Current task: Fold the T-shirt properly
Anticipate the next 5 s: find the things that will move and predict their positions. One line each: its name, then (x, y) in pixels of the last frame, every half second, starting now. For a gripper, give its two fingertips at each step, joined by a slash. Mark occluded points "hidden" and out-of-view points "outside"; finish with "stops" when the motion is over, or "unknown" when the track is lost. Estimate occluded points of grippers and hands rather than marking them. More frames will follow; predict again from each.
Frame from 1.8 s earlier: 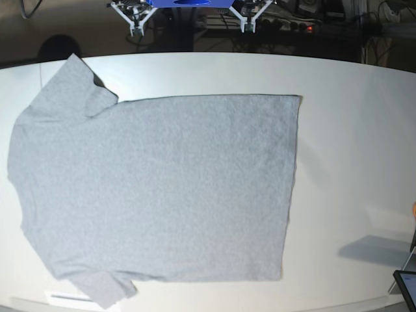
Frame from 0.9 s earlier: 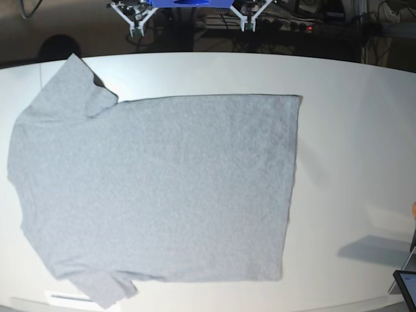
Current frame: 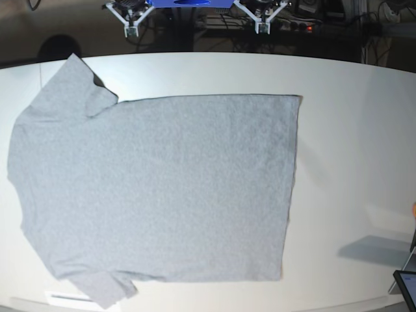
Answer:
robot's left gripper: (253, 14)/(253, 14) (277, 8)/(277, 8) (295, 28)/(295, 28) (301, 31)/(301, 31) (308, 55)/(307, 55) (330, 82)/(330, 82) (331, 87)/(330, 87) stops
robot's right gripper: (139, 15)/(139, 15) (104, 9)/(104, 9) (83, 22)/(82, 22) (65, 31)/(64, 31) (56, 59)/(56, 59) (32, 69)/(31, 69) (44, 66)/(27, 63) (64, 70)/(44, 66) (67, 68)/(48, 63) (69, 81)/(51, 76) (86, 78)/(68, 75)

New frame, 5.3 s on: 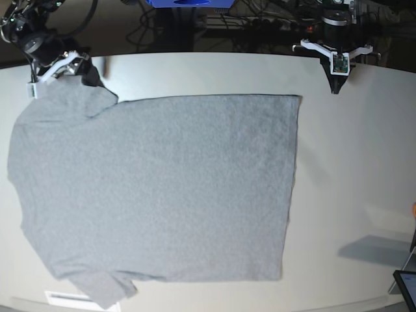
robot's left gripper: (334, 87)/(334, 87) (333, 92)/(333, 92) (339, 96)/(324, 100) (308, 89)/(294, 92) (304, 99)/(291, 103) (289, 106)/(276, 109) (283, 108)/(280, 109) (282, 102)/(282, 102) (283, 104)/(283, 104) (286, 110)/(285, 110) (293, 124)/(293, 124)
robot's right gripper: (95, 81)/(77, 78) (86, 75)/(85, 74) (86, 75)/(85, 74) (86, 74)/(85, 74) (86, 74)/(85, 74) (86, 74)/(85, 74) (86, 74)/(85, 74) (82, 74)/(82, 74) (73, 77)/(73, 77) (82, 98)/(81, 99) (67, 126)/(66, 126)

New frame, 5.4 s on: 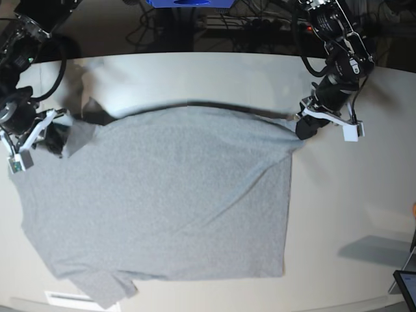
grey T-shirt: (150, 194) (151, 200) (150, 211) (150, 213) (150, 215) stops
robot's left gripper: (296, 132)/(295, 132) (296, 137)/(295, 137) (298, 161)/(297, 161) (298, 164)/(297, 164) (300, 168)/(300, 168) (301, 166)/(301, 167) (304, 166)/(304, 167) (320, 170)/(314, 175) (312, 156)/(295, 155) (300, 146)/(284, 143) (297, 181)/(297, 180)
robot's right gripper: (58, 146)/(57, 146) (60, 168)/(59, 169) (60, 176)/(59, 176) (61, 185)/(61, 185) (75, 195)/(75, 196) (99, 210)/(98, 210) (115, 211)/(107, 217) (130, 229)/(119, 240) (67, 184)/(53, 191) (75, 157)/(61, 163) (62, 181)/(61, 181)

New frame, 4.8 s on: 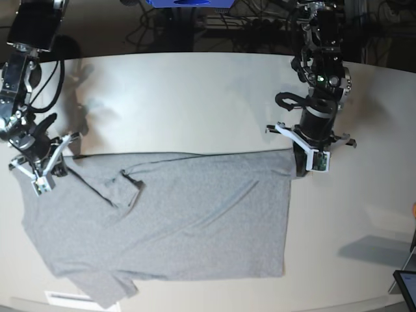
grey T-shirt: (150, 216) (150, 216) (149, 215) (148, 214) (148, 214) (149, 210) (163, 196) (181, 174) stops
robot's left gripper: (297, 165)/(295, 165) (292, 174)/(292, 174) (282, 166)/(282, 166) (280, 166)/(280, 166) (269, 170)/(268, 170) (276, 163)/(276, 163) (299, 145)/(299, 145) (328, 124)/(328, 124) (332, 137)/(330, 137) (334, 138)/(330, 138) (333, 135)/(329, 134)
robot's right gripper: (65, 173)/(64, 173) (56, 179)/(56, 179) (54, 173)/(54, 173) (47, 171)/(47, 171) (48, 170)/(48, 170) (49, 163)/(49, 163) (59, 147)/(59, 147) (76, 123)/(75, 123) (63, 145)/(62, 146) (77, 117)/(56, 125) (101, 111)/(80, 122)

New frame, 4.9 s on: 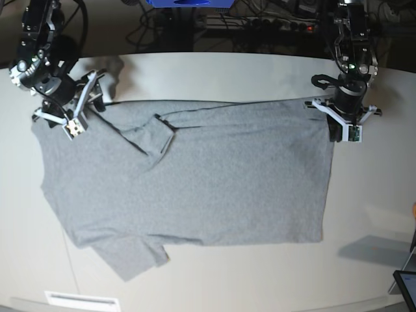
robot's right gripper: (98, 111)/(77, 122) (99, 113)/(81, 122) (100, 111)/(82, 119) (93, 117)/(90, 118) (90, 121)/(90, 121) (95, 119)/(79, 125) (97, 112)/(81, 118) (90, 115)/(88, 116) (79, 134)/(77, 134) (79, 144)/(77, 144) (82, 148)/(80, 149)

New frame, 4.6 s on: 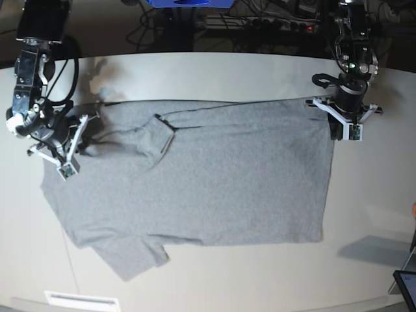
robot's left gripper: (333, 134)/(330, 134) (337, 132)/(333, 131) (333, 128)/(329, 127) (333, 127)/(329, 127) (332, 128)/(328, 128) (328, 117)/(324, 116) (290, 84)/(290, 83) (344, 65)/(336, 70) (331, 72)/(319, 79) (326, 83)/(321, 86) (338, 80)/(333, 84)
robot's right gripper: (81, 147)/(79, 148) (82, 150)/(80, 151) (63, 163)/(61, 164) (60, 189)/(46, 195) (74, 152)/(59, 158) (119, 128)/(107, 134) (115, 126)/(115, 126) (117, 115)/(116, 115) stops

